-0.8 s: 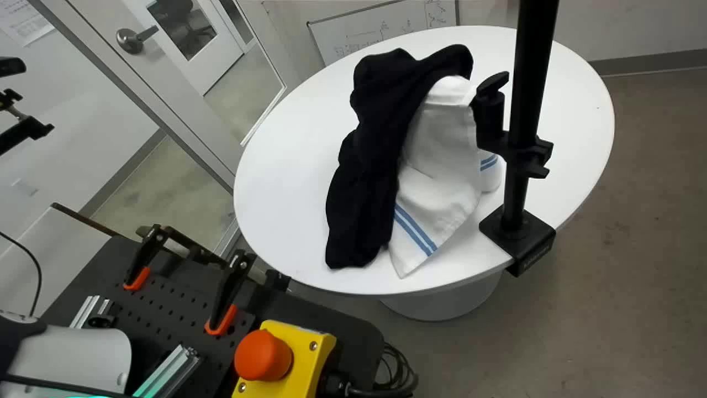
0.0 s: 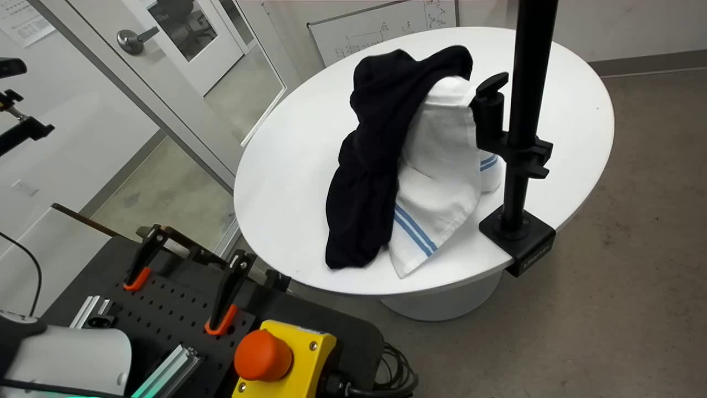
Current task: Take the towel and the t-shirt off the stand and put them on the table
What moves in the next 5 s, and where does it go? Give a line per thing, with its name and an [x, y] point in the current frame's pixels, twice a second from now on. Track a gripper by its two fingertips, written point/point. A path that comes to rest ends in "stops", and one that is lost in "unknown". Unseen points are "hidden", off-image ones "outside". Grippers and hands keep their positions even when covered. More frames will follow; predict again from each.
black robot gripper: outside outside outside [371, 30]/[370, 3] [385, 58]/[385, 30] [400, 55]/[398, 29] [407, 62]/[403, 37] [404, 65]/[400, 45] [403, 65]/[404, 57] [402, 61]/[404, 55] [400, 59]/[402, 53]

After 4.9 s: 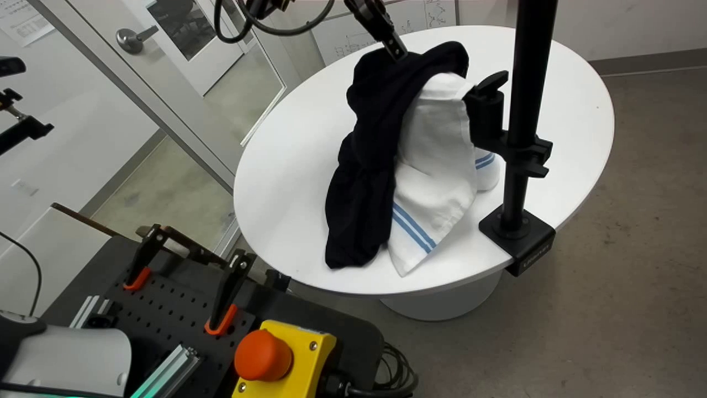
black t-shirt: [378, 144] [373, 123] [356, 90] [318, 50] [281, 60] [254, 109] [242, 147] [247, 172] [272, 160] [291, 177] [292, 178]
white towel with blue stripes: [436, 170] [426, 134] [400, 82] [350, 29] [307, 23] [275, 49] [266, 86] [276, 130] [303, 114] [346, 155] [349, 158]
black robot gripper: [400, 59]/[402, 53] outside outside outside outside outside outside [199, 77]/[203, 73] [249, 42]/[253, 39] [266, 40]/[278, 36] [259, 29]/[278, 29]

